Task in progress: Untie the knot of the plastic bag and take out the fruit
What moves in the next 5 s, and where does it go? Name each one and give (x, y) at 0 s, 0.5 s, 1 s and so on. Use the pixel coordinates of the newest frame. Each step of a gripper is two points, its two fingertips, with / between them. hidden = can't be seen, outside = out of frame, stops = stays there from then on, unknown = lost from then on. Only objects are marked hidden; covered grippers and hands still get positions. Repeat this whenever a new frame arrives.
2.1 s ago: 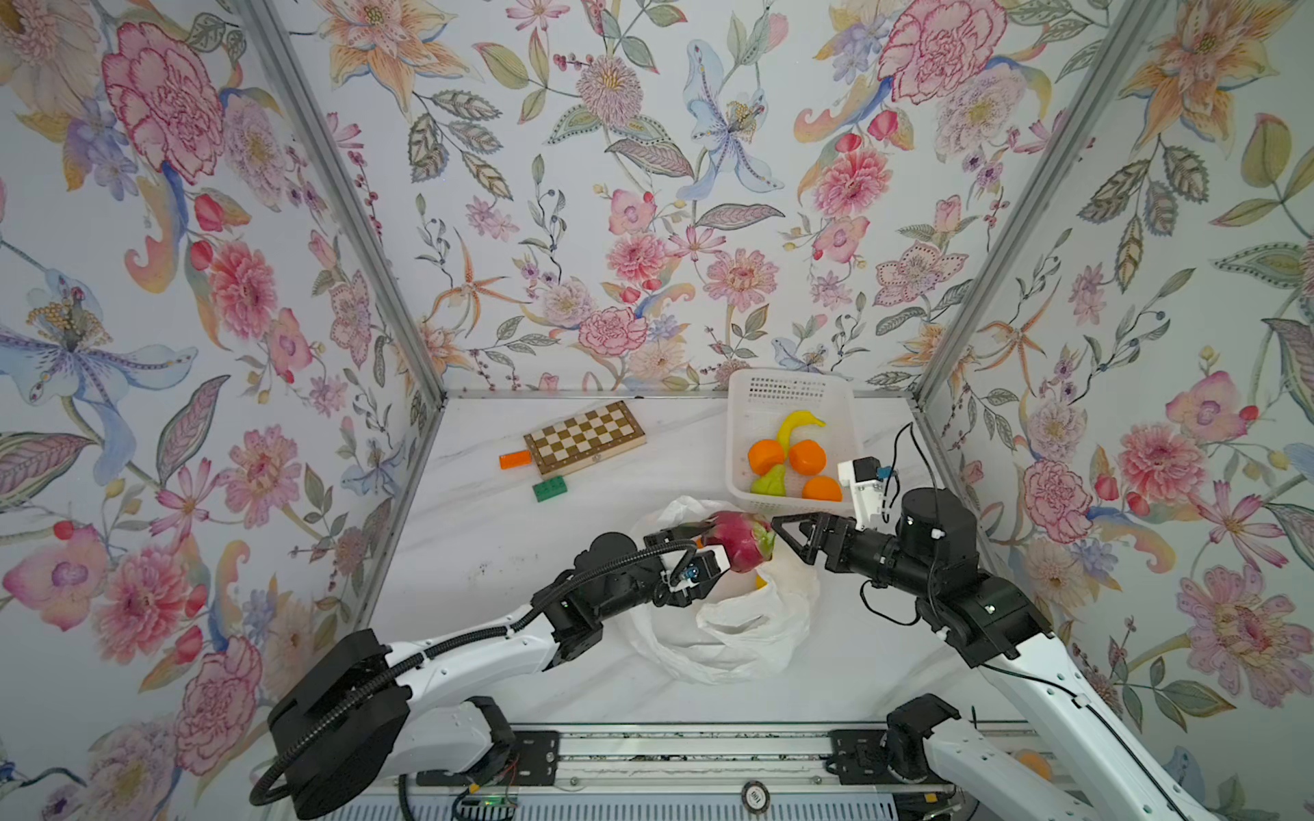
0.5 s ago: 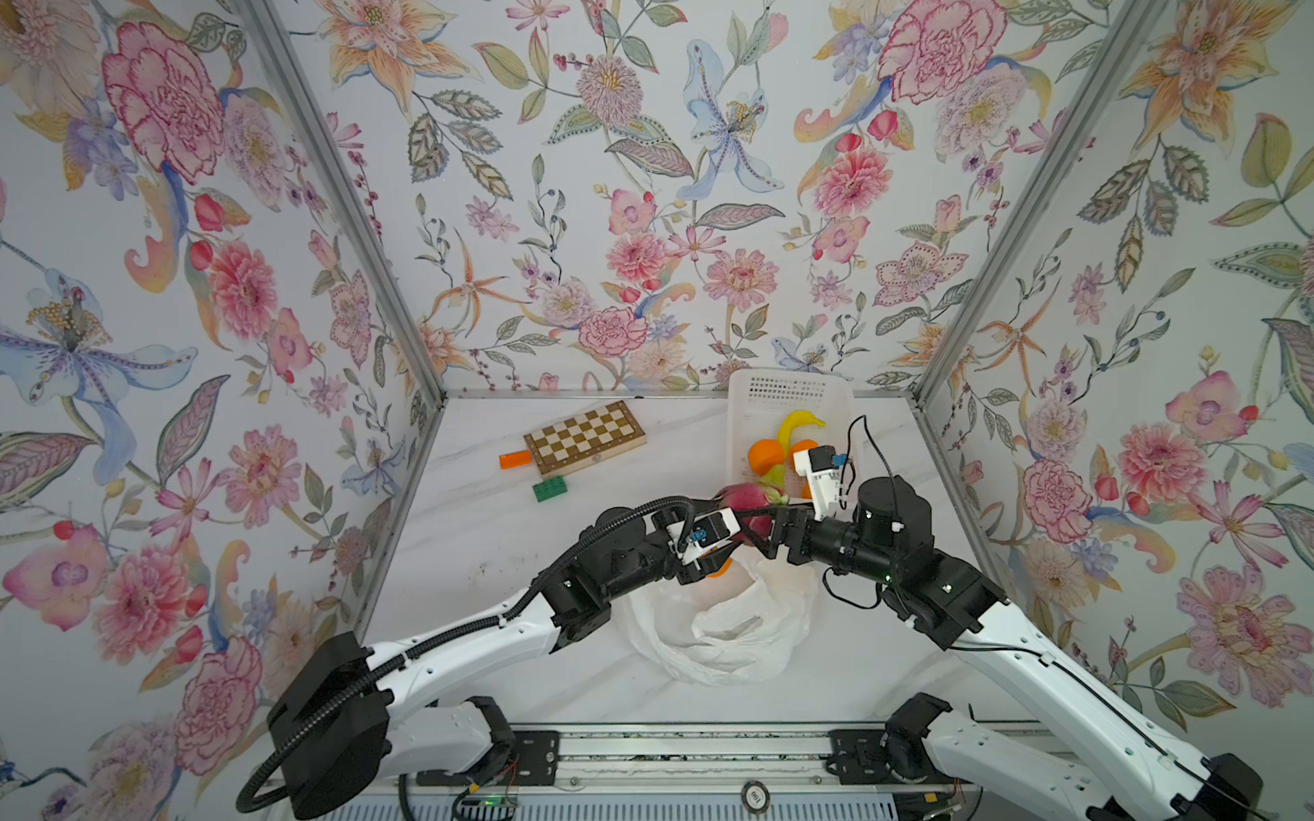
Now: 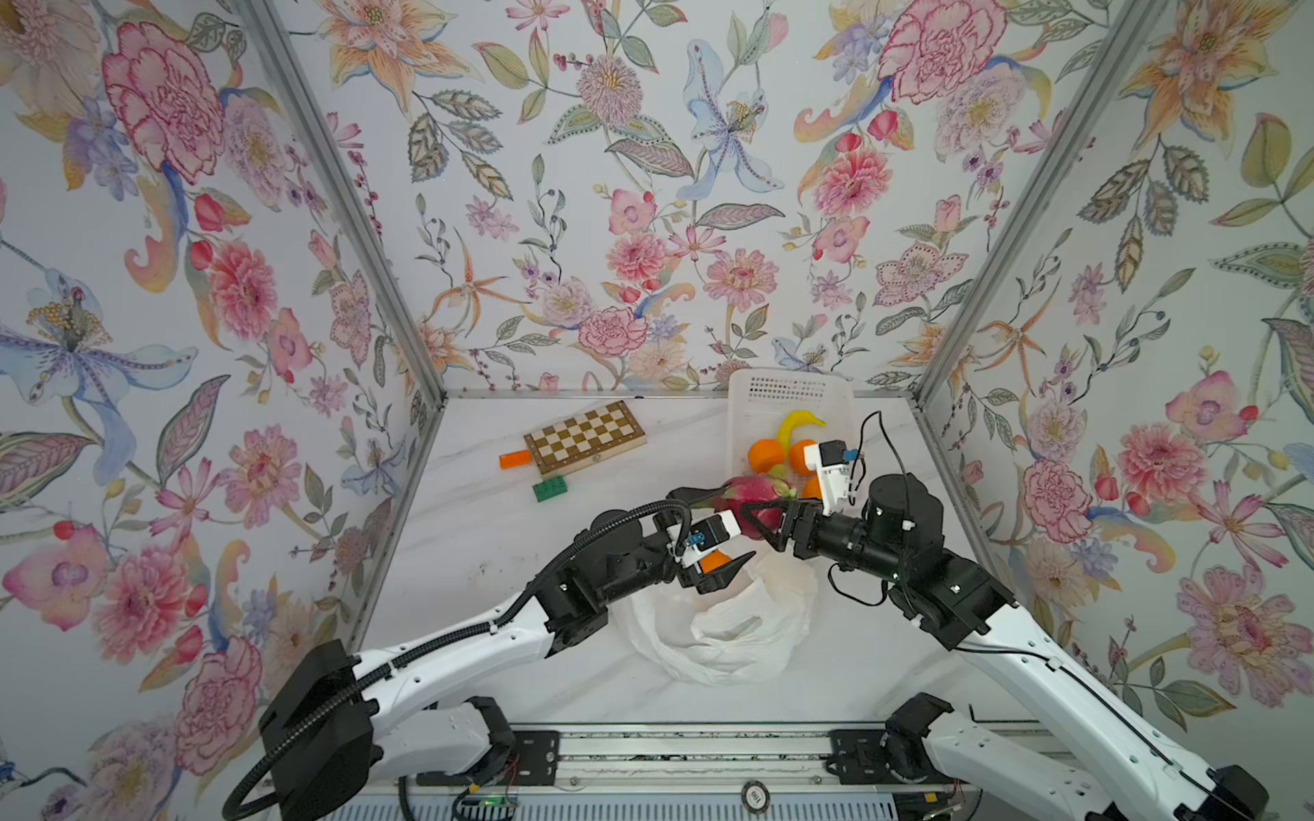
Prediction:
pink dragon fruit: (753, 501) (780, 443) (786, 418) (781, 413) (775, 419) (774, 426) stops
robot's left gripper: (727, 493)/(754, 552) (708, 493)/(744, 557) (694, 488)/(744, 531) (692, 498)/(742, 537) (691, 500)/(740, 538) (692, 501)/(742, 539) (701, 515)/(741, 544) (717, 554)/(750, 573) (690, 571)/(723, 583) (690, 564)/(721, 577) (684, 555)/(723, 573)
robot's right gripper: (746, 510)/(764, 508) (781, 445)/(800, 450) (793, 409)/(810, 423) (780, 398)/(796, 414) (770, 406)/(788, 423) (772, 401)/(800, 423) (801, 385)/(832, 406) (782, 466)/(819, 471) (733, 563)/(766, 558) (737, 575)/(745, 573) (733, 556)/(733, 556)

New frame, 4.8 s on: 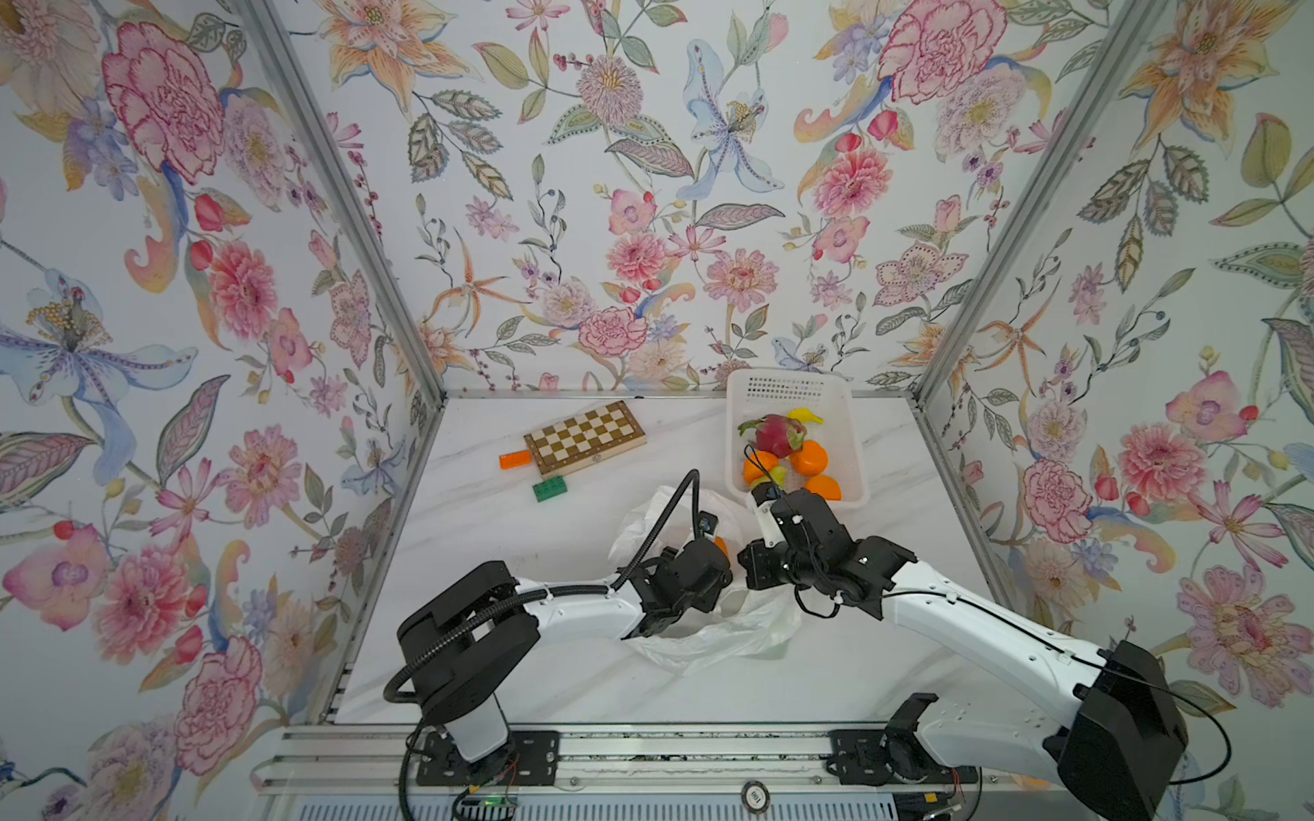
orange fruit: (712, 552) hidden hidden (731, 552) (733, 549) (734, 540) (736, 530) (744, 513) (780, 469) (816, 425) (821, 422)
robot's left gripper: (685, 559)/(717, 573) (690, 548)/(725, 564) (692, 554)/(718, 565) (711, 554)/(737, 571) (714, 547)/(738, 569) (712, 526)/(736, 550) (709, 513)/(735, 538) (722, 515)/(746, 542) (721, 506)/(753, 542) (703, 509)/(747, 553) (693, 517)/(739, 560)
robot's right gripper: (737, 556)/(737, 556) (728, 558)/(728, 558) (736, 553)/(736, 553) (748, 543)/(748, 543) (755, 546)/(755, 546) (752, 556)/(771, 560) (765, 512)/(788, 518) (744, 511)/(753, 515) (744, 507)/(749, 510) (810, 420)/(825, 423) (818, 413)/(835, 413)

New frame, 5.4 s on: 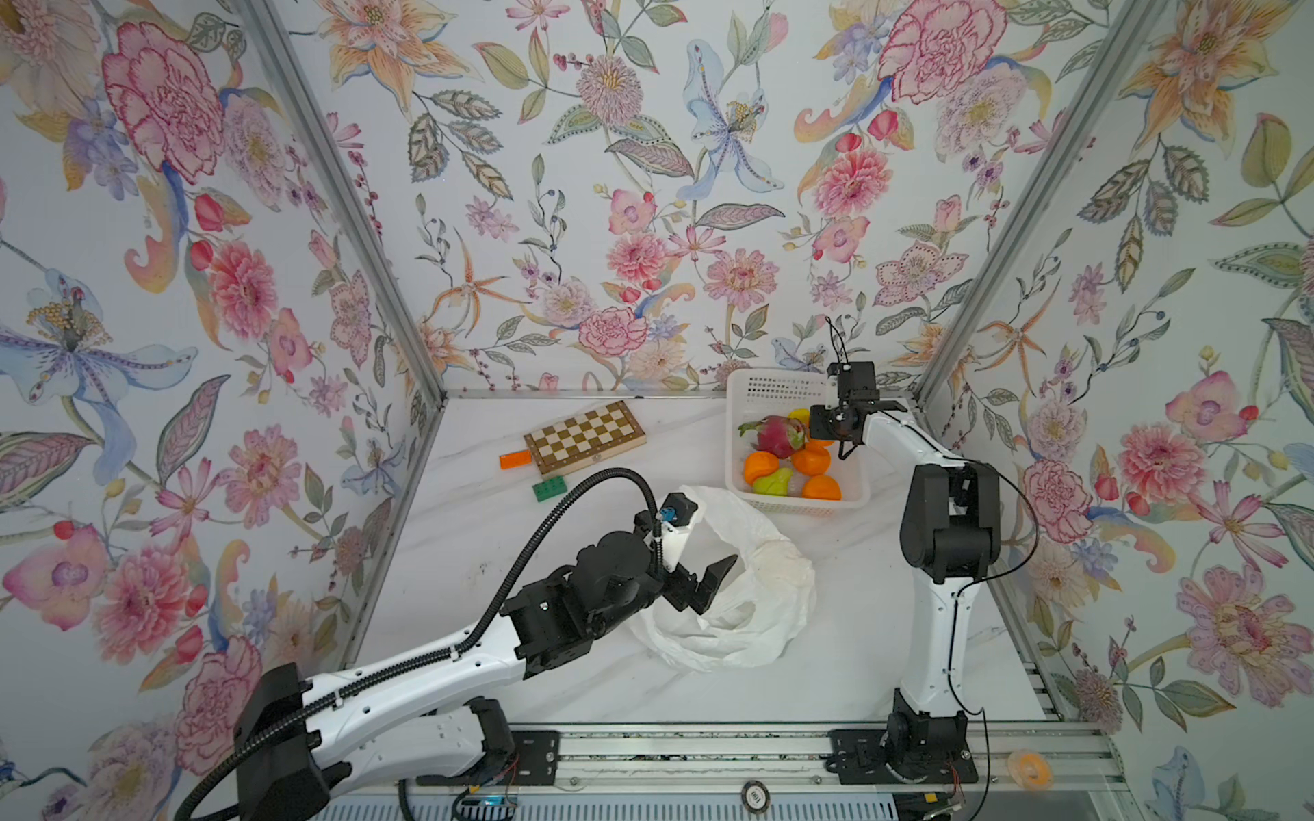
white plastic bag: (719, 579) (719, 579) (719, 579) (719, 579) (717, 580) (712, 583) (680, 585) (688, 578) (696, 571) stops
yellow lemon: hidden hidden hidden hidden hidden (772, 583) (729, 585) (737, 570) (745, 554) stops
robot's left gripper: (688, 519)/(735, 559) (687, 531)/(732, 562) (694, 539)/(730, 561) (706, 549)/(738, 569) (711, 553)/(740, 569) (708, 575)/(737, 589) (702, 581)/(730, 594) (696, 565)/(728, 581) (703, 539)/(737, 553) (722, 532)/(755, 548) (736, 532)/(769, 549)
robot's right gripper: (814, 421)/(829, 421) (803, 423)/(833, 425) (825, 375)/(873, 379) (798, 466)/(838, 473) (750, 567)/(795, 570) (787, 607)/(799, 608) (750, 605)/(750, 606) (766, 573)/(796, 580) (780, 566)/(786, 568) stops

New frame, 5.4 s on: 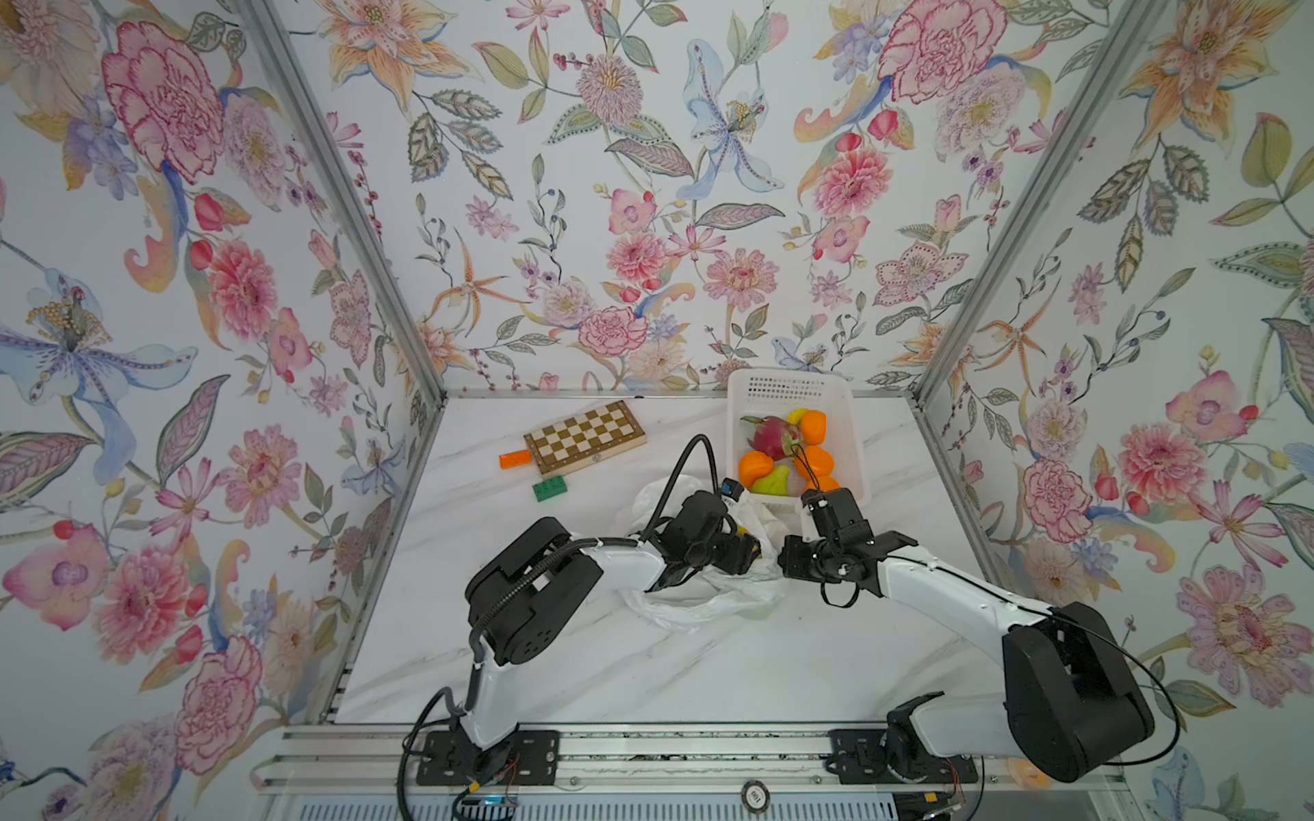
yellow lemon: (739, 546) (735, 544) (733, 530) (700, 493) (719, 433) (748, 420) (754, 418) (756, 430) stops
robot's left gripper: (734, 534)/(761, 546) (720, 542)/(748, 558) (717, 525)/(746, 545) (681, 491)/(716, 506) (696, 437)/(729, 446) (731, 417)/(760, 427) (738, 418)/(766, 429) (736, 416)/(776, 432) (714, 400)/(759, 413) (692, 479)/(731, 494) (676, 540)/(713, 553)
robot's right gripper: (777, 556)/(783, 558) (783, 552)/(787, 553) (755, 559)/(771, 562) (773, 522)/(806, 531) (791, 516)/(828, 528) (792, 521)/(830, 533) (798, 515)/(836, 527) (802, 522)/(841, 534) (800, 522)/(839, 534) (755, 542)/(795, 552) (756, 589)/(775, 593)

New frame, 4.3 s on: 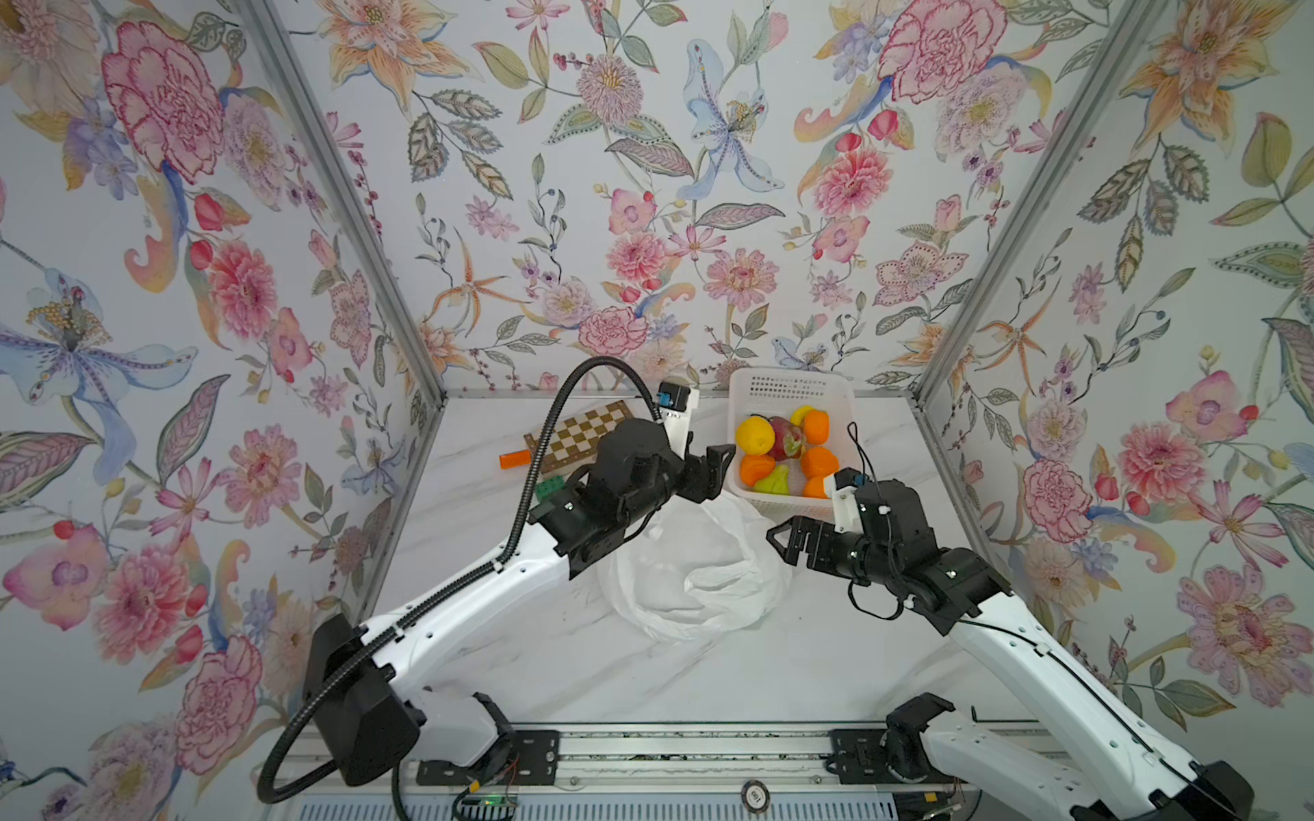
white plastic bag: (696, 562) (696, 562) (700, 565) (704, 564) (707, 568) (712, 576) (705, 575) (702, 576) (712, 585) stops
robot's left gripper: (695, 437)/(735, 450) (681, 527)/(718, 541) (674, 550)/(709, 563) (686, 560)/(718, 572) (696, 555)/(721, 564) (701, 558)/(726, 567) (719, 565)/(743, 574) (729, 591)/(751, 602) (726, 613)/(756, 633) (704, 601)/(745, 628) (709, 587)/(741, 601)
robot's right gripper: (768, 535)/(809, 546) (747, 573)/(779, 580) (764, 607)/(773, 609) (767, 602)/(778, 604) (744, 571)/(774, 583) (770, 633)/(779, 635) (759, 628)/(763, 628) (751, 618)/(773, 620) (754, 600)/(782, 610) (755, 636)/(769, 640) (760, 636)/(771, 637)

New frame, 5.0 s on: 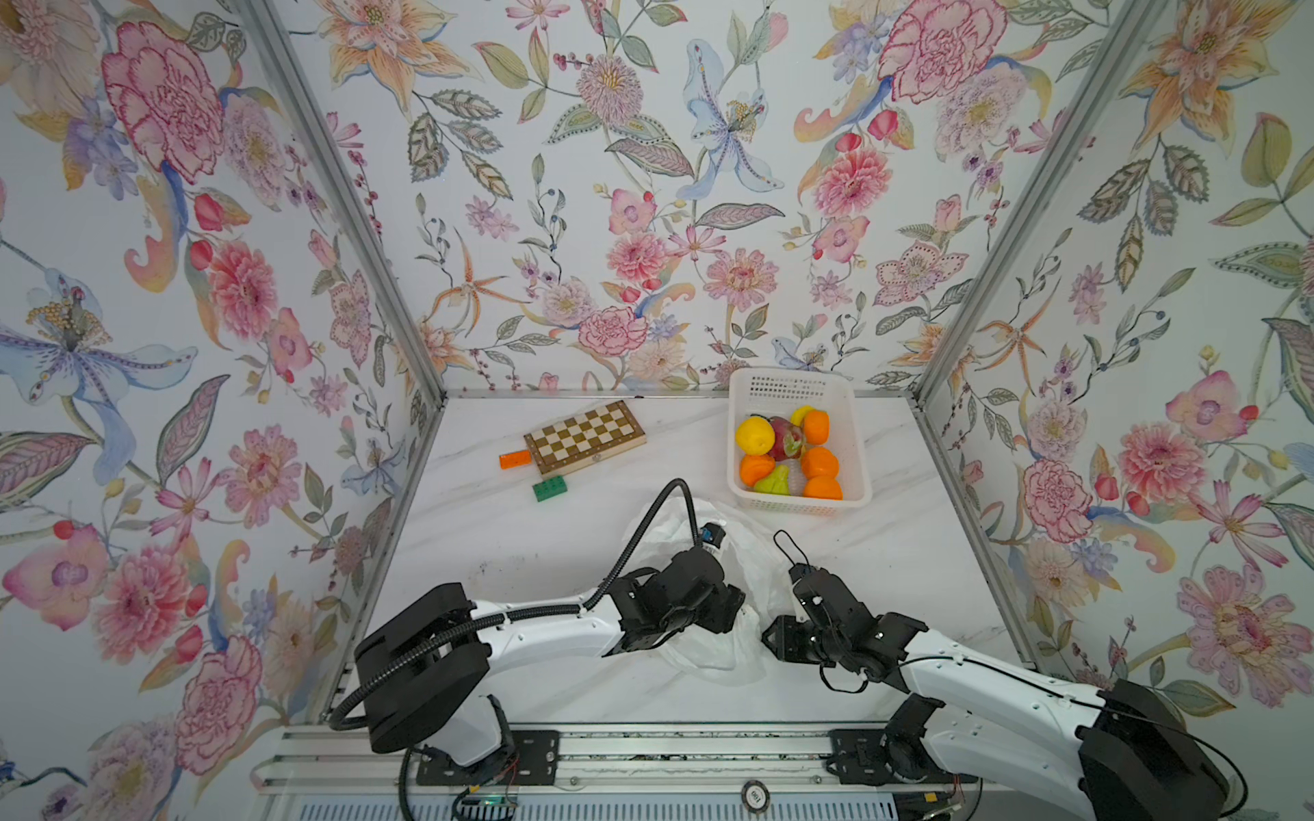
round green fruit: hidden hidden hidden (725, 581) (718, 529) (749, 460) (783, 445) hidden hidden (801, 474) (801, 474)
robot's left gripper: (711, 585)/(743, 599) (707, 598)/(745, 612) (705, 604)/(735, 615) (712, 582)/(743, 595) (713, 542)/(744, 557) (731, 438)/(763, 446) (784, 431)/(812, 439) (790, 465)/(817, 475) (785, 464)/(825, 481) (761, 411)/(812, 431) (590, 457)/(648, 468)
robot's right gripper: (759, 636)/(771, 637) (760, 636)/(772, 637) (762, 637)/(777, 637) (761, 634)/(775, 634) (758, 589)/(787, 594) (800, 530)/(838, 546) (820, 525)/(862, 543) (819, 526)/(860, 545) (821, 529)/(862, 548) (834, 531)/(879, 549) (869, 532)/(917, 553)

